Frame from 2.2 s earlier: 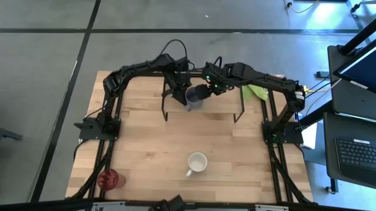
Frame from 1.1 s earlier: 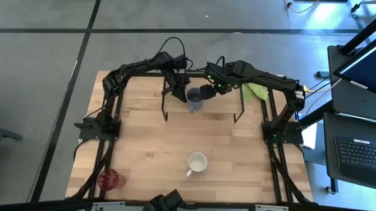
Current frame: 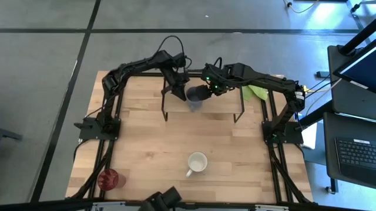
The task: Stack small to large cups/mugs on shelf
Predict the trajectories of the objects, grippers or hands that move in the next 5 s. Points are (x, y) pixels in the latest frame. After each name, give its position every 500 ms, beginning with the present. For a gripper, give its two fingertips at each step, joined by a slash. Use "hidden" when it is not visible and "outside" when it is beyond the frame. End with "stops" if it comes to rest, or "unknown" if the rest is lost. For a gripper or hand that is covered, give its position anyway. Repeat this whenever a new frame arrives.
small gray-blue mug: (194, 98) (194, 97) (194, 97) (194, 97) (194, 97) (194, 98) (193, 99) (190, 100) (184, 98) (180, 95) (180, 95)
robot's left gripper: (185, 101)/(185, 101) (185, 101)/(185, 101) (180, 99)/(180, 99) (173, 83)/(173, 83) (168, 79)/(168, 79) (164, 79)/(164, 79) (158, 77)/(158, 77) (149, 83)/(149, 83) stops
robot's right gripper: (204, 95)/(212, 92) (206, 93)/(215, 91) (205, 90)/(213, 87) (202, 93)/(209, 90) (198, 94)/(205, 91) (200, 94)/(207, 91) (199, 92)/(201, 91) (194, 94)/(196, 93) (190, 89)/(190, 89) (186, 84)/(187, 84) (186, 86)/(187, 85)

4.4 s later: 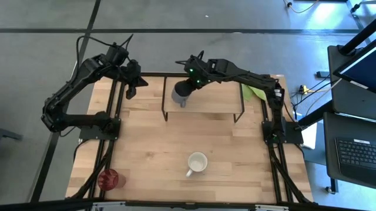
robot's left gripper: (148, 85)/(148, 85) (148, 85)/(148, 85) (148, 84)/(148, 84) (147, 85)/(147, 85) (147, 85)/(147, 85) (147, 85)/(147, 85) (149, 89)/(149, 89) (147, 115)/(147, 115) (154, 137)/(154, 137) (151, 147)/(151, 147) (151, 151)/(151, 151)
robot's right gripper: (187, 86)/(188, 86) (186, 86)/(187, 86) (186, 86)/(187, 85) (186, 87)/(187, 86) (184, 88)/(188, 85) (184, 84)/(188, 81) (204, 78)/(209, 74) (207, 100)/(211, 96) (211, 130)/(215, 125) (210, 155)/(215, 152) (211, 165)/(216, 165)

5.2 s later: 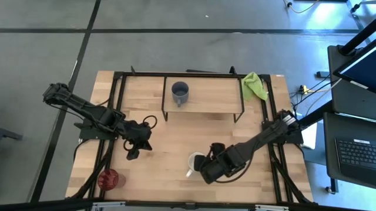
green and white mug: (197, 162) (197, 163) (197, 163) (196, 163) (196, 165) (197, 166) (198, 161) (200, 147) (198, 132) (200, 120) (209, 114)
robot's right gripper: (207, 166)/(212, 167) (205, 167)/(210, 168) (201, 168)/(206, 169) (199, 166)/(205, 166) (204, 166)/(205, 166) (205, 165)/(206, 165) (205, 164)/(206, 164) (213, 145)/(215, 145) (205, 126)/(206, 126) (206, 115)/(207, 115) (216, 111)/(217, 111)

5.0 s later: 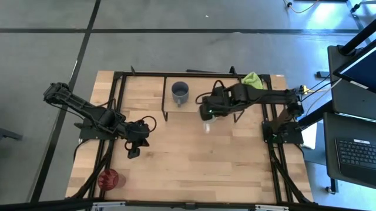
green and white mug: (209, 114) (213, 104) (214, 98) (211, 95) (209, 93) stops
robot's left gripper: (149, 146)/(149, 146) (149, 146)/(149, 146) (149, 145)/(149, 145) (150, 144)/(150, 144) (150, 145)/(150, 145) (150, 145)/(150, 145) (150, 145)/(150, 145) (150, 145)/(150, 145) (150, 145)/(150, 145) (150, 144)/(150, 145) (150, 157)/(150, 157)
robot's right gripper: (216, 111)/(217, 111) (221, 99)/(222, 99) (222, 94)/(223, 93) (218, 89)/(219, 89) (215, 89)/(216, 89) (212, 89)/(213, 88) (214, 90)/(215, 90) (211, 90)/(214, 89) (212, 88)/(215, 87) (219, 75)/(222, 73) (200, 134)/(202, 131)

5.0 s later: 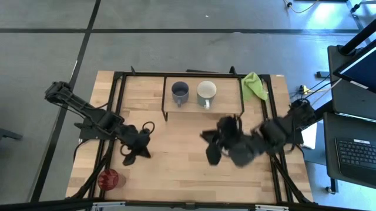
red translucent cup: (111, 180) (111, 180) (111, 180) (111, 180) (111, 183) (110, 183) (110, 183) (110, 183) (110, 183) (113, 182) (132, 180)
robot's left gripper: (150, 157)/(150, 157) (116, 163)/(116, 163) (105, 168)/(103, 169) (112, 164)/(109, 168) (112, 167)/(109, 171) (110, 168)/(108, 172) (111, 166)/(109, 170) (109, 171)/(107, 175) (112, 172)/(110, 176) (114, 172)/(113, 174) (134, 170)/(134, 170)
robot's right gripper: (200, 134)/(202, 131) (190, 167)/(192, 165) (190, 171)/(193, 168) (190, 171)/(194, 166) (190, 170)/(194, 165) (190, 170)/(194, 165) (190, 169)/(194, 164) (190, 168)/(194, 163) (190, 169)/(194, 164) (189, 167)/(193, 163) (203, 151)/(208, 146)

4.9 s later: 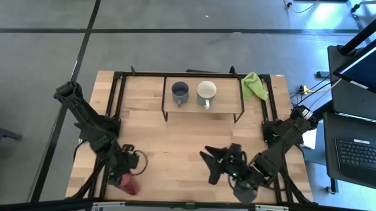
red translucent cup: (125, 182) (157, 175) (172, 167) (176, 158) (178, 156) (180, 153) (182, 151) (182, 151) (182, 151) (183, 151) (191, 150)
robot's left gripper: (128, 172)/(128, 173) (163, 162)/(163, 162) (181, 156)/(181, 157) (180, 152)/(180, 152) (183, 148)/(182, 150) (187, 144)/(186, 147) (174, 146)/(172, 150) (151, 153)/(150, 156) (142, 153)/(141, 156) stops
robot's right gripper: (200, 152)/(205, 147) (211, 149)/(216, 144) (223, 143)/(228, 137) (224, 142)/(229, 135) (224, 141)/(229, 135) (222, 141)/(227, 135) (208, 160)/(214, 155) (197, 153)/(204, 150) (186, 153)/(193, 151) (186, 153)/(191, 152) (189, 153)/(189, 153)

